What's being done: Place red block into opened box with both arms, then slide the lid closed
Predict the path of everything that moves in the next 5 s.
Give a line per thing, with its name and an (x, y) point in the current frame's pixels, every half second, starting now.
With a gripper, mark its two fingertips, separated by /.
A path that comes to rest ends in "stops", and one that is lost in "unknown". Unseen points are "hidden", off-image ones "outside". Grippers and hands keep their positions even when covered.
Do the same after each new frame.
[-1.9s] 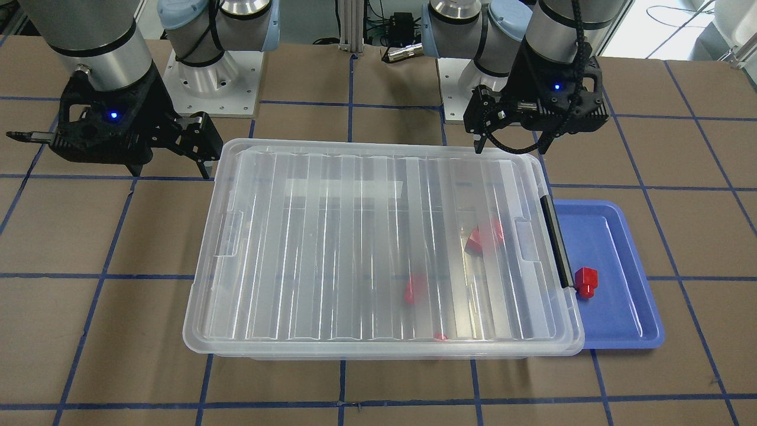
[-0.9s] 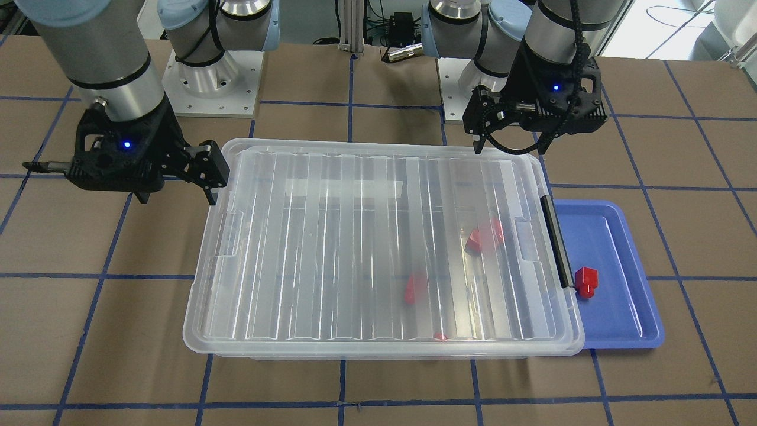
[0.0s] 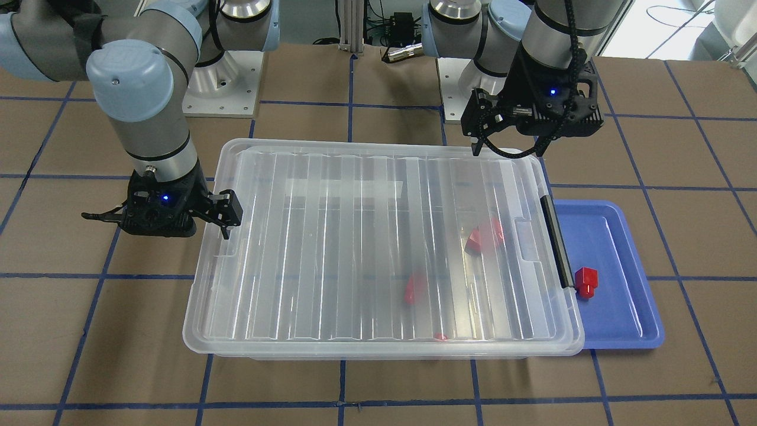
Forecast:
clear plastic lid: (383, 243) (358, 242) (318, 241) (279, 239) (260, 238) stops
red block: (585, 282) (585, 282) (585, 282) (585, 282) (585, 282) (585, 282) (585, 282) (585, 282) (586, 282) (603, 280) (630, 276)
robot's left gripper: (534, 153)/(477, 152) (534, 154)/(477, 152) (534, 153)/(477, 152) (537, 154)/(479, 153) (558, 159)/(499, 156) (646, 187)/(593, 180) (659, 244)/(611, 229) (625, 273)/(583, 257) (610, 283)/(571, 268) (601, 281)/(577, 273) (617, 274)/(602, 269)
robot's right gripper: (225, 234)/(171, 232) (196, 234)/(140, 227) (159, 231)/(104, 219) (116, 230)/(63, 212) (96, 226)/(44, 206) (91, 211)/(38, 191) (146, 181)/(86, 170) (226, 171)/(168, 162) stops

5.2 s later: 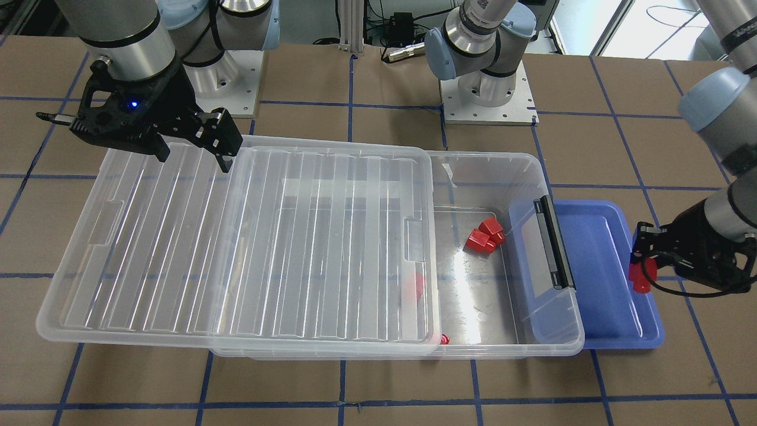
clear plastic lid: (255, 238) (255, 238) (255, 238) (255, 238) (255, 238) (255, 238) (255, 238) (255, 238) (260, 238) (290, 240) (328, 242)
red block: (642, 275) (606, 253) (557, 255) (508, 256) (481, 258) (475, 262) (469, 265) stops
robot's left gripper: (644, 267)/(627, 261) (608, 243)/(588, 235) (525, 239)/(506, 233) (498, 249)/(481, 245) (484, 252)/(469, 249) (482, 256)/(463, 252) (508, 258)/(462, 250) (534, 223)/(480, 213) (549, 178)/(490, 168) (539, 162)/(483, 153) (510, 134)/(456, 120)
robot's right gripper: (226, 167)/(168, 157) (226, 166)/(169, 156) (226, 167)/(168, 157) (225, 168)/(168, 158) (187, 174)/(130, 165) (100, 177)/(39, 172) (53, 171)/outside (64, 189)/(10, 183) (83, 192)/(31, 188) (110, 199)/(57, 197) (157, 205)/(104, 205)

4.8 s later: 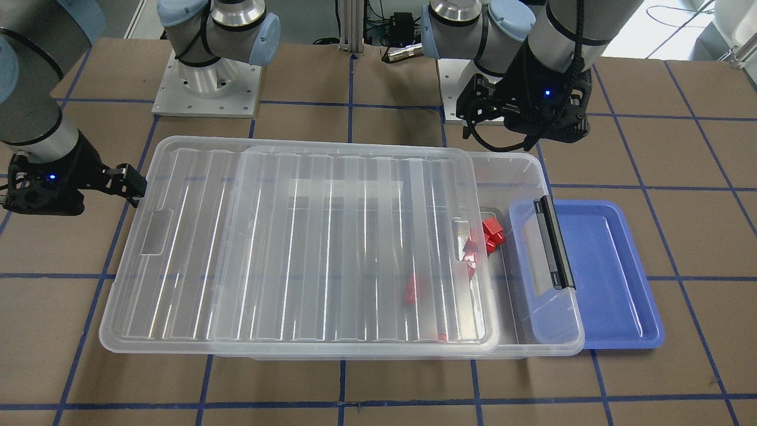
clear plastic lid: (307, 241) (341, 243) (355, 243) (367, 243) stops
robot's left gripper: (522, 147)/(467, 135) (506, 116)/(452, 101) (509, 146)/(456, 133) (520, 147)/(466, 135) (535, 153)/(478, 142) (537, 153)/(479, 141) (528, 164)/(473, 153) (531, 160)/(475, 149) (530, 164)/(474, 153) (531, 159)/(475, 148) (531, 157)/(474, 145)
robot's right gripper: (137, 203)/(83, 201) (184, 206)/(130, 208) (192, 207)/(138, 209) (182, 182)/(122, 182) (198, 151)/(134, 150) stops

